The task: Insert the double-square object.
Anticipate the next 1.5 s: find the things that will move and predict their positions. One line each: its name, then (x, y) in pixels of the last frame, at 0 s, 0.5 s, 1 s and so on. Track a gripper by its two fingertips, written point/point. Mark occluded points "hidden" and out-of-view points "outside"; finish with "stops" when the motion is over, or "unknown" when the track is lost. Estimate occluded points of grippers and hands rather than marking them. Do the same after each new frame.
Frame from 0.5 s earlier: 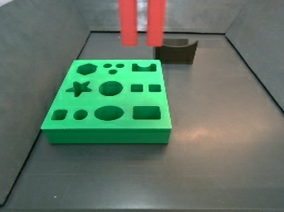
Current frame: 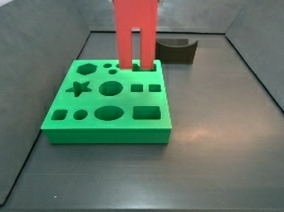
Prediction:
red double-square peg: (136, 26) (147, 49) (148, 56) (151, 65)
robot gripper: (113, 4)/(159, 4) (126, 36)/(169, 37) (128, 45)/(169, 45) (132, 54)/(171, 55)

